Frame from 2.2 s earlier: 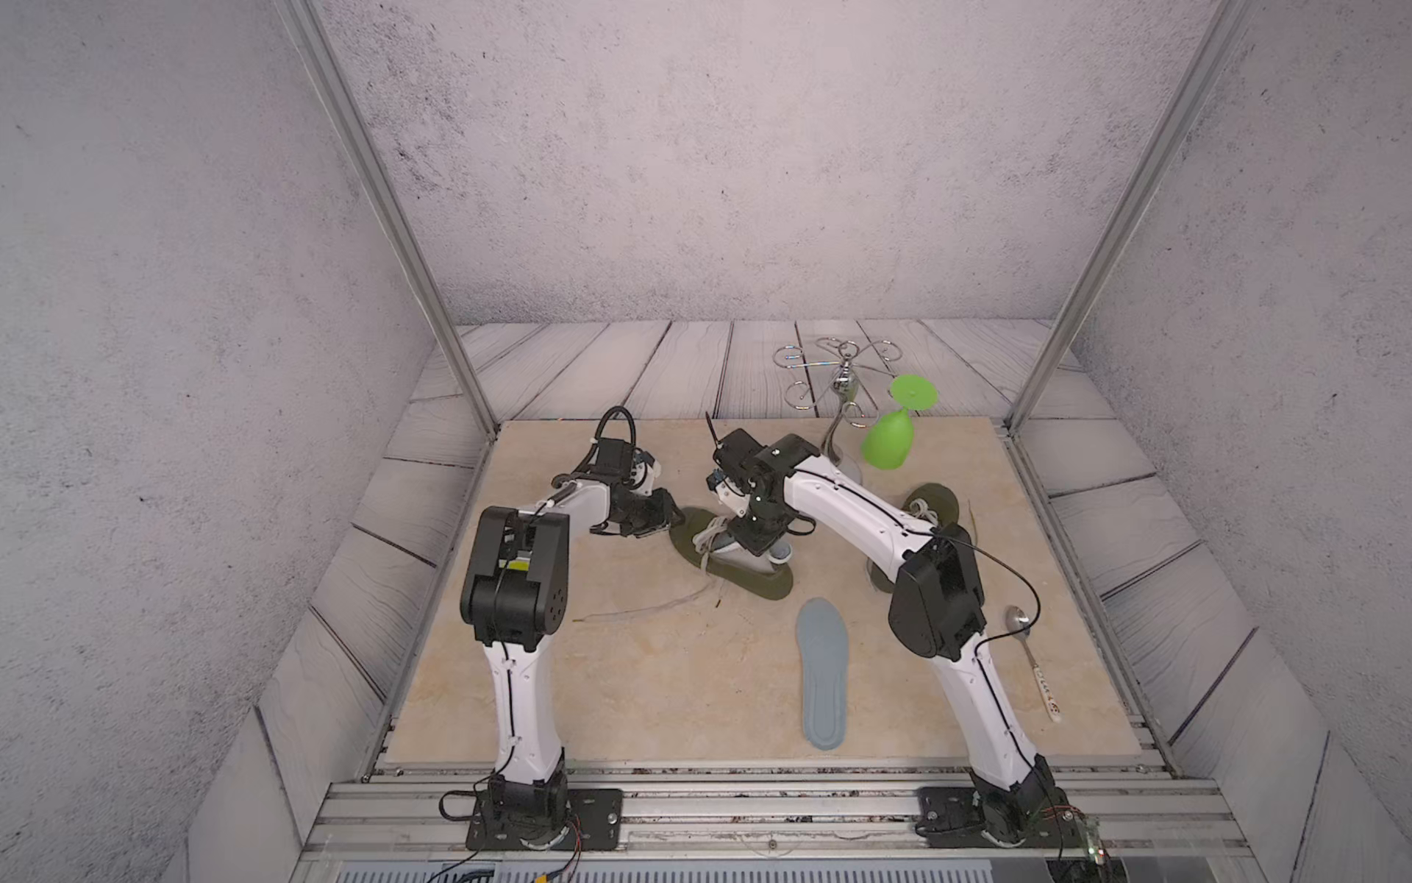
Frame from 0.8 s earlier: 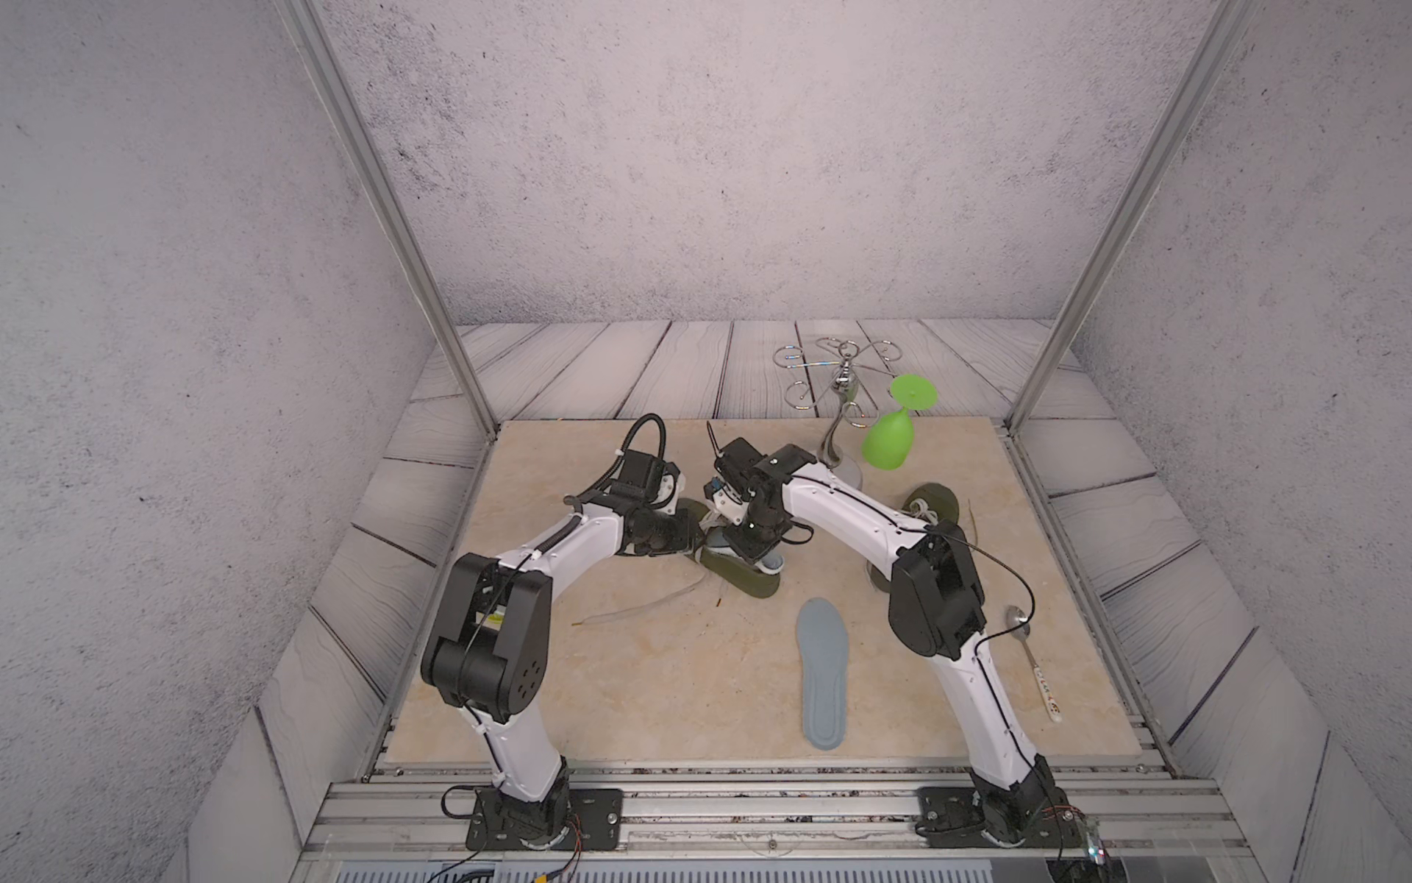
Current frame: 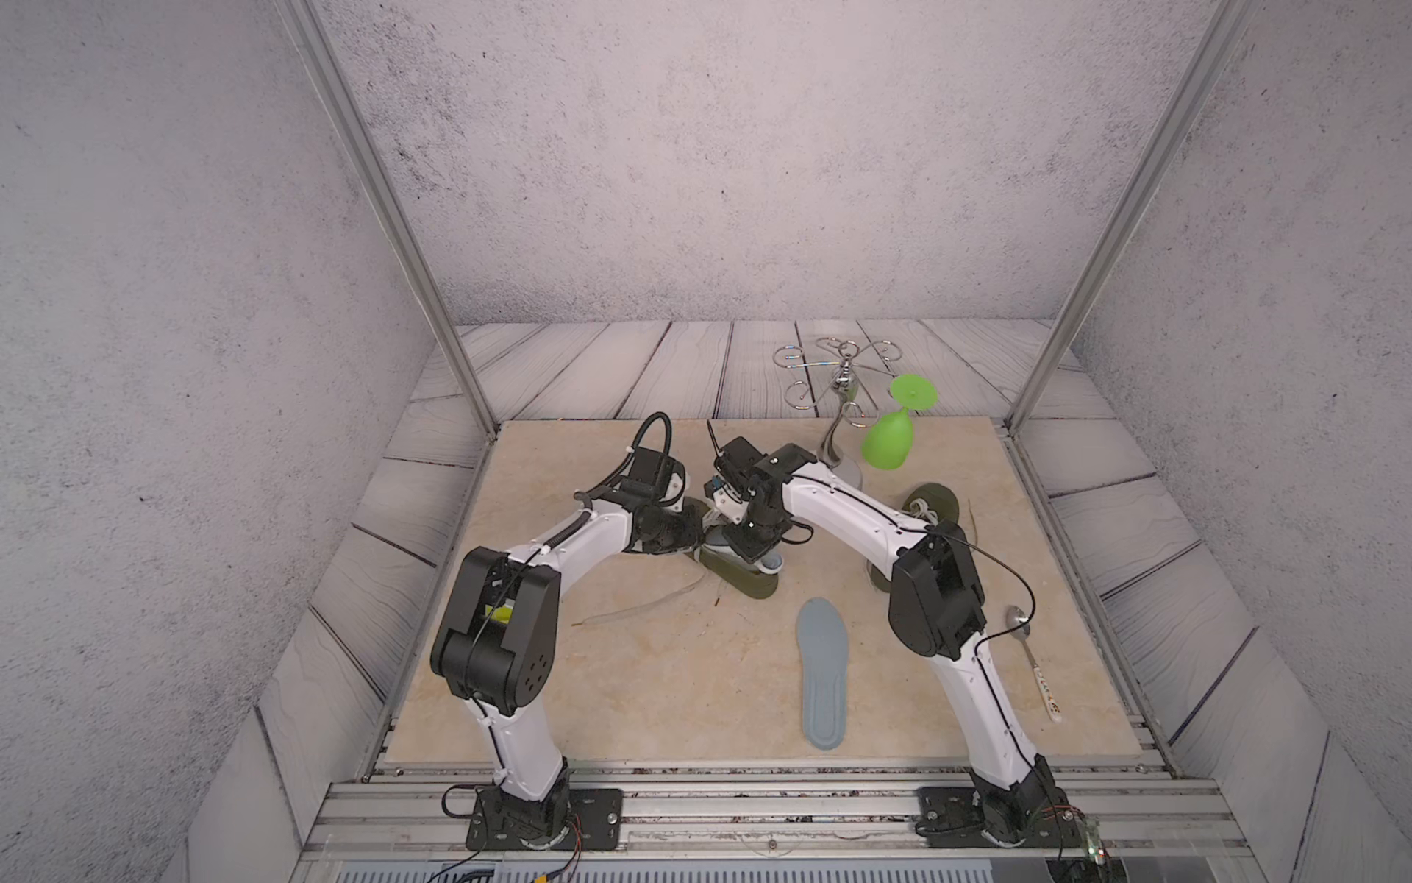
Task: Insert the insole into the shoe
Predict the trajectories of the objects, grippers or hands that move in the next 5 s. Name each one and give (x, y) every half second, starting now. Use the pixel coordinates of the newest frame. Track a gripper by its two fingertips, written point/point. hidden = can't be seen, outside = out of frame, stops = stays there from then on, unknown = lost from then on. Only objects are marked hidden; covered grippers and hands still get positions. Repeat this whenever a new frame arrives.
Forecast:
robot's right gripper: (743, 558)/(747, 555) (737, 562)/(741, 559) (731, 559)/(734, 557) (726, 553)/(730, 550) (725, 546)/(728, 543) (720, 548)/(723, 545) (722, 542)/(724, 538) (714, 537)/(717, 533) (710, 546)/(730, 526) (725, 542)/(752, 517) (730, 593)/(764, 569)

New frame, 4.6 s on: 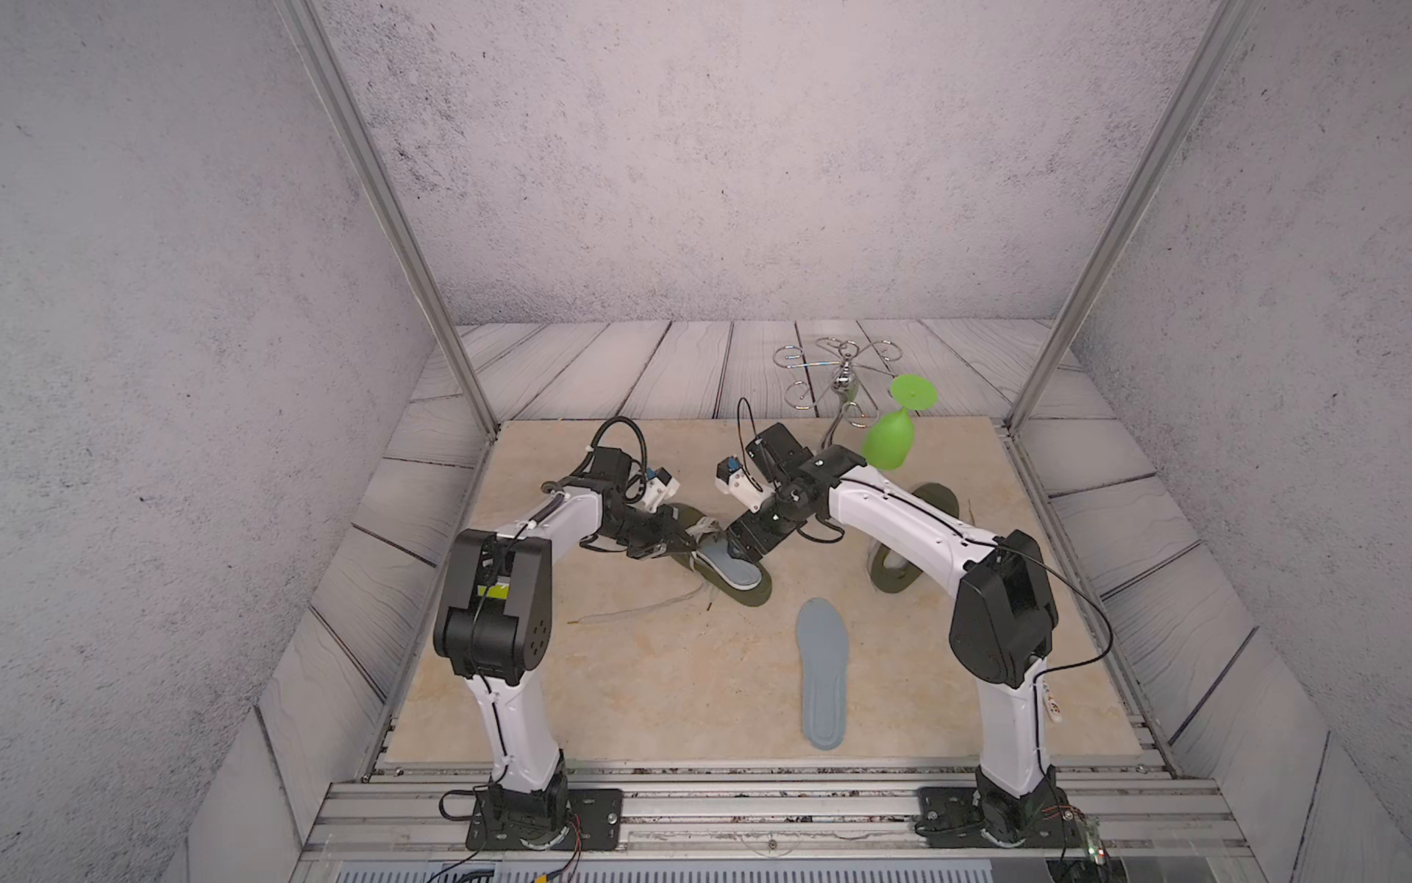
robot's right gripper: (729, 555)/(759, 529) (730, 593)/(764, 569) (728, 581)/(761, 560) (730, 592)/(761, 572) (736, 585)/(752, 575) (733, 570)/(745, 561) (729, 581)/(751, 562) (738, 565)/(757, 551) (737, 574)/(740, 572) (747, 580)/(749, 578) (749, 572)/(751, 571)

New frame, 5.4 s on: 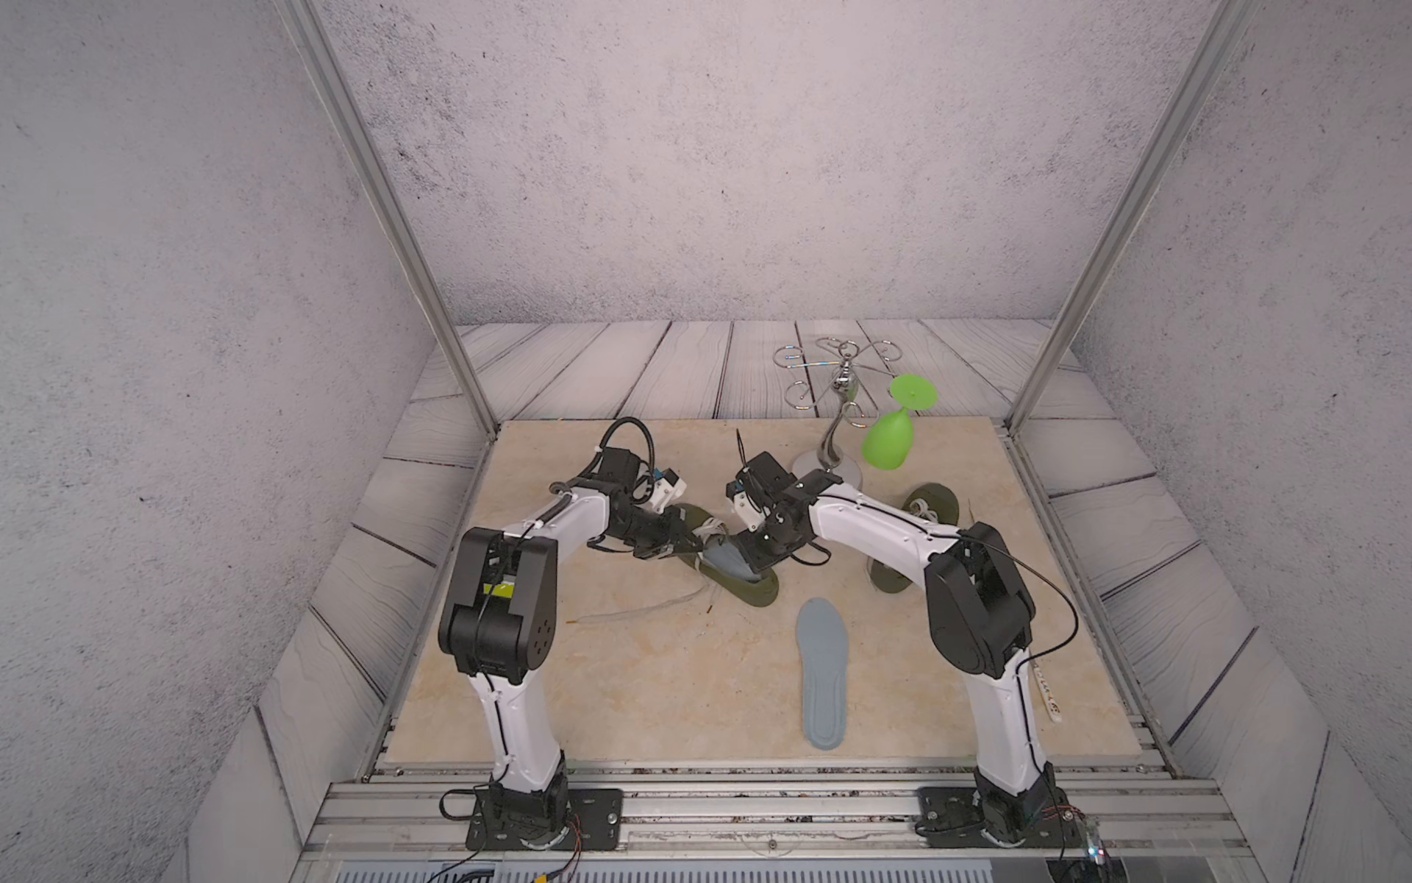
olive green laced shoe: (726, 554) (721, 549) (698, 539) (682, 533) (680, 532) (682, 524) (683, 515) (692, 507) stops
blue-grey insole: (726, 554) (720, 549) (694, 538) (676, 531) (673, 530) (675, 522) (675, 513) stops
robot's left gripper: (700, 548)/(702, 548) (698, 543)/(700, 543) (671, 522)/(673, 522) (635, 513)/(657, 512) (638, 565)/(662, 563) (653, 565)/(653, 565) (644, 531)/(645, 531) (654, 524)/(655, 524) stops
robot's right gripper: (751, 562)/(754, 560) (745, 580)/(763, 572) (744, 556)/(774, 543) (746, 560)/(776, 548) (757, 580)/(788, 568) (755, 577)/(785, 566) (748, 574)/(777, 562) (748, 575)/(778, 564) (720, 543)/(741, 536) (686, 525)/(691, 523) (669, 530)/(672, 530)

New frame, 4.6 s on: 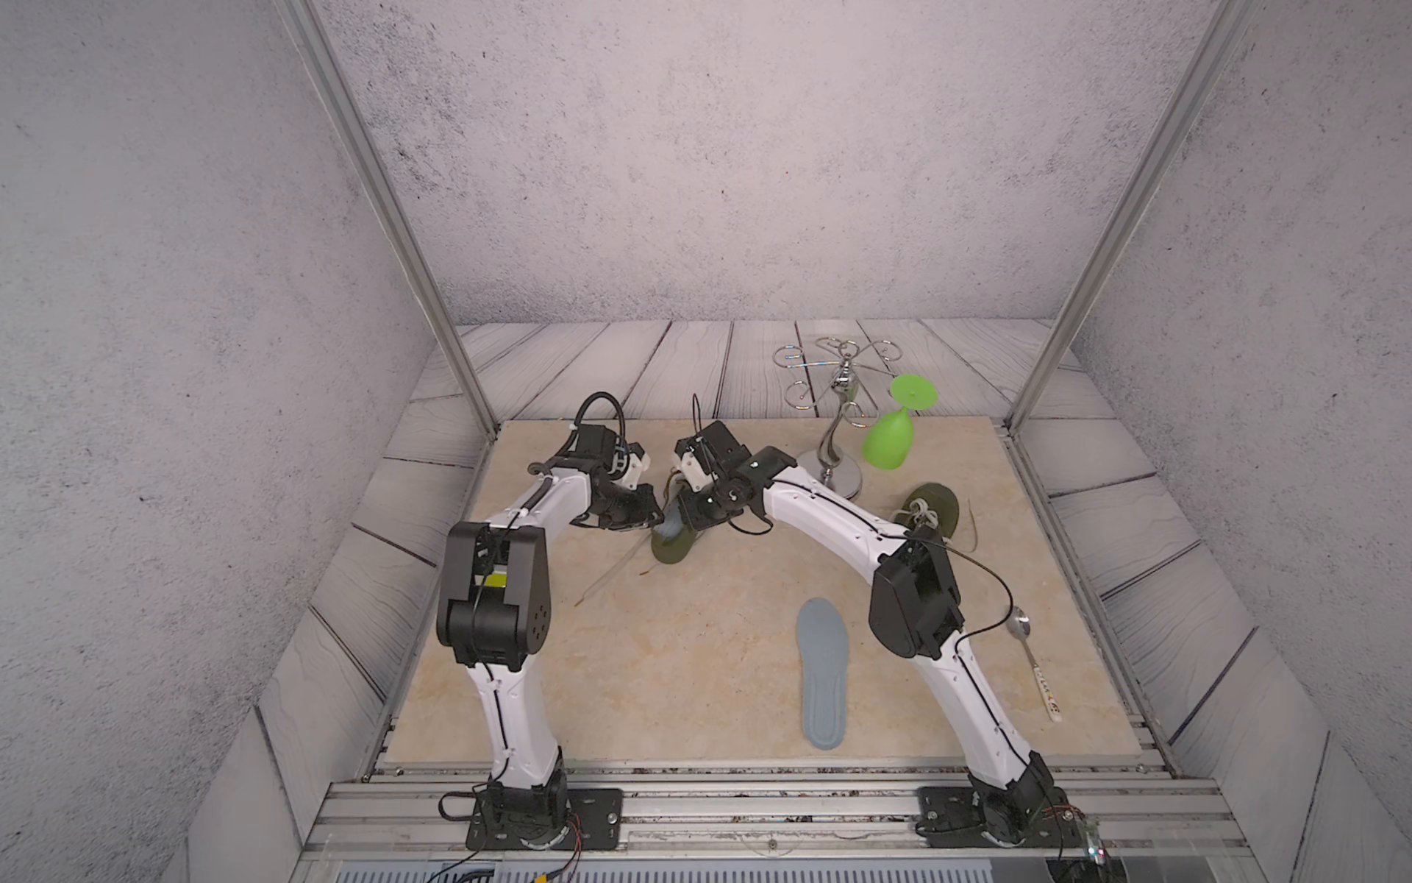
robot's left gripper: (654, 521)/(663, 519) (659, 525)/(660, 524) (658, 526)/(659, 526) (628, 518)/(629, 517) (645, 545)/(646, 545) (635, 526)/(647, 524) (672, 495)/(672, 495) (672, 502)/(673, 502) (677, 503)/(677, 503) (679, 505)/(680, 505) (676, 527)/(676, 527)
robot's right gripper: (681, 521)/(685, 520) (666, 533)/(669, 532) (667, 534)/(668, 533) (694, 506)/(697, 505) (707, 516)/(713, 515) (714, 523)/(723, 520) (749, 531)/(759, 528) (771, 526)/(782, 523) stops

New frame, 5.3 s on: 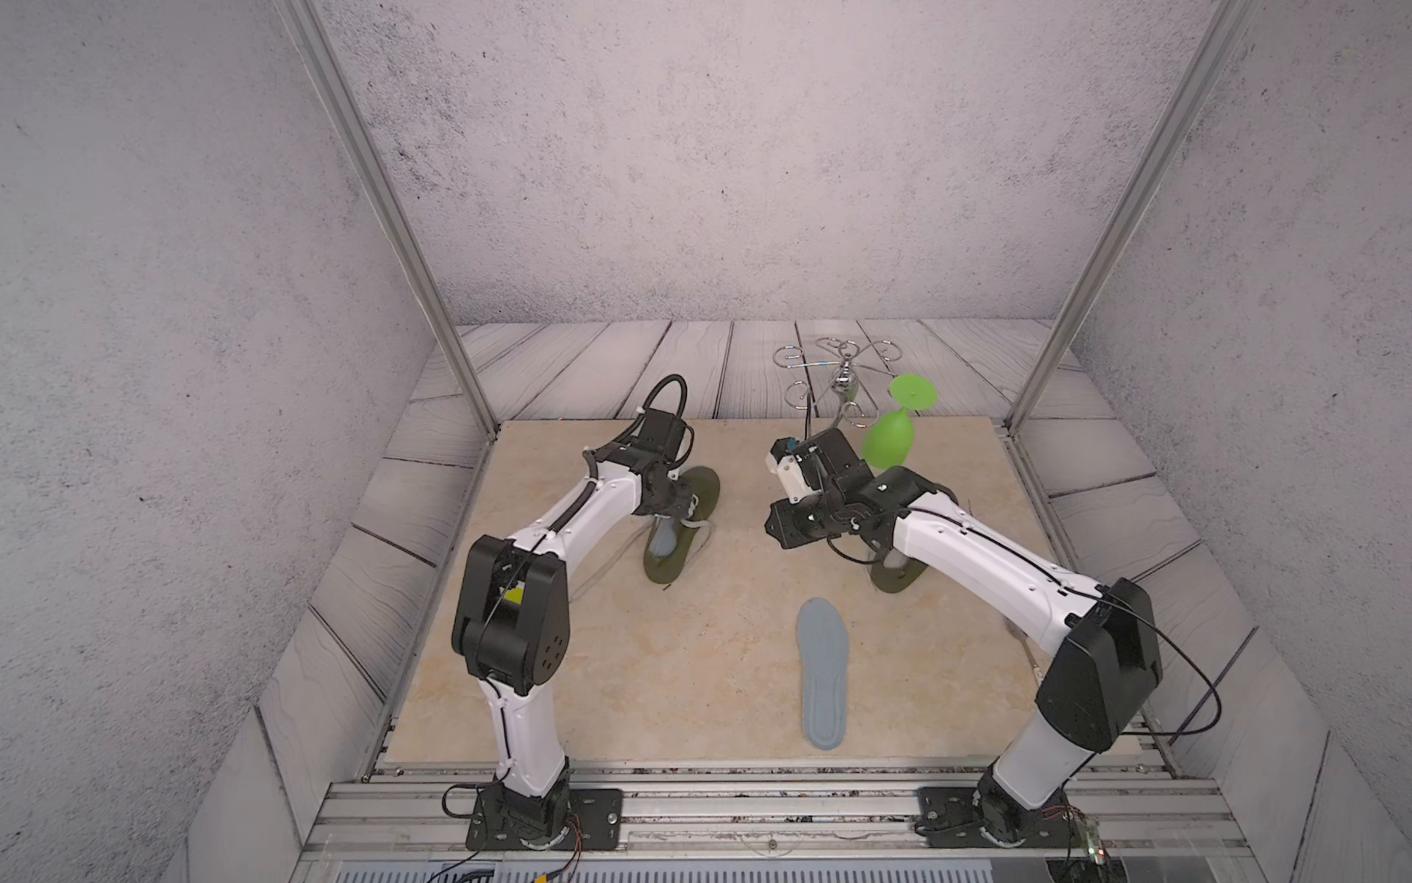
robot's left gripper: (668, 504)/(669, 504) (628, 550)/(637, 548) (627, 538)/(635, 535) (630, 538)/(638, 535) (631, 539)/(639, 536) (634, 538)/(644, 534) (668, 542)/(681, 541) (669, 541)/(670, 541) (678, 542)/(679, 541) (650, 543)/(671, 542) (641, 535)/(663, 538)
robot's right gripper: (765, 530)/(777, 526) (690, 515)/(701, 507) (657, 525)/(671, 515) (650, 524)/(665, 513) (658, 529)/(671, 519) (676, 531)/(690, 520) (718, 507)/(738, 497) (725, 516)/(745, 508) (715, 527)/(740, 520) (712, 531)/(741, 523) (721, 538)/(749, 531)

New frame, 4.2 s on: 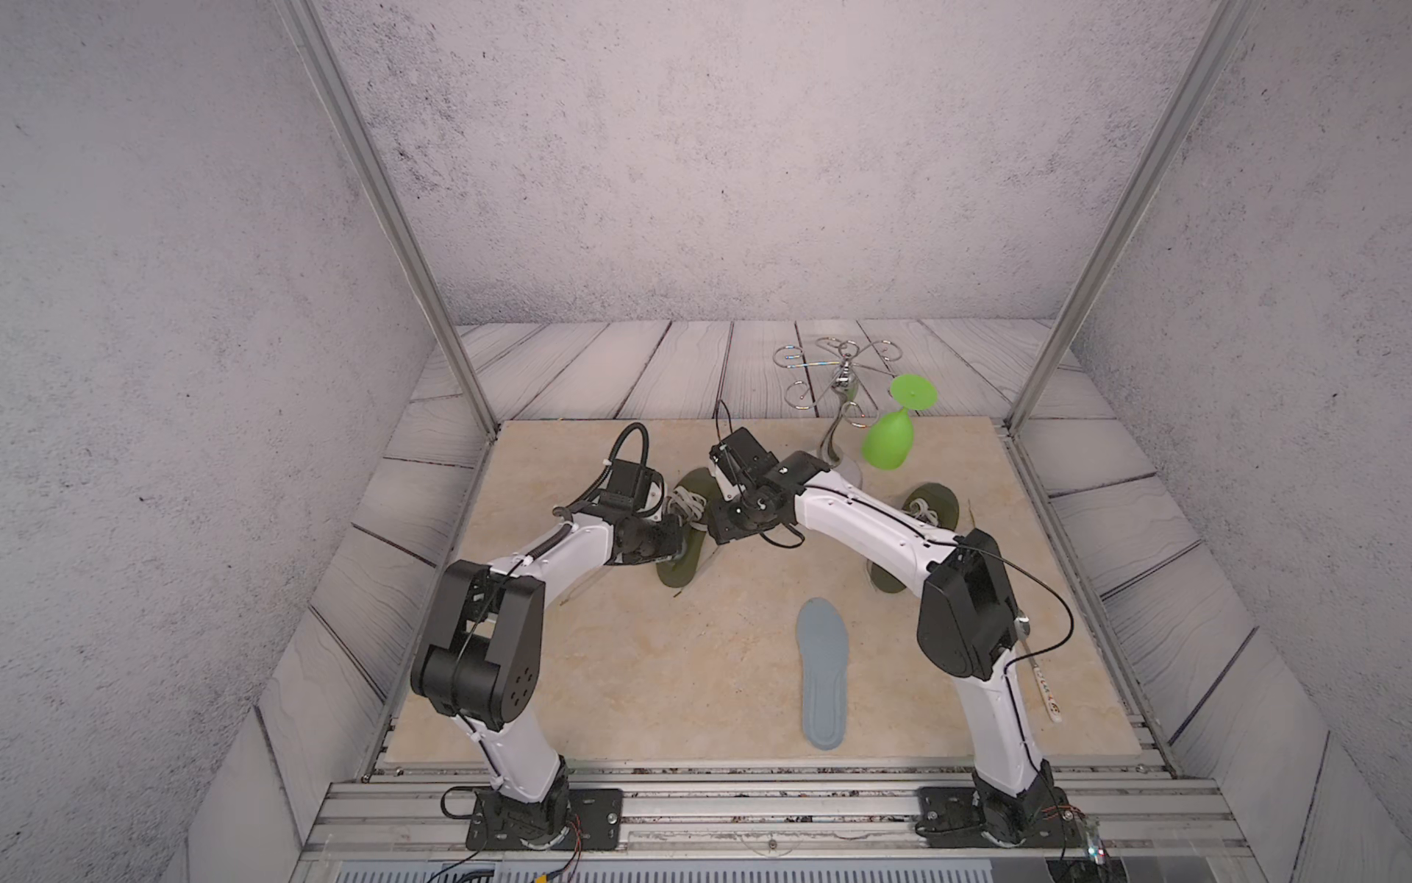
robot's left gripper: (678, 546)/(680, 546) (648, 542)/(669, 543) (637, 535)/(658, 539) (658, 541)/(659, 541) (675, 552)/(676, 552) (676, 556)/(677, 556) stops
robot's right gripper: (711, 530)/(739, 522) (718, 538)/(746, 530) (720, 538)/(748, 530) (719, 538)/(748, 531) (711, 513)/(729, 510) (707, 525)/(724, 525) (708, 528)/(723, 530) (704, 529)/(719, 530) (714, 548)/(730, 549) (710, 542)/(724, 542) (708, 534)/(720, 535)

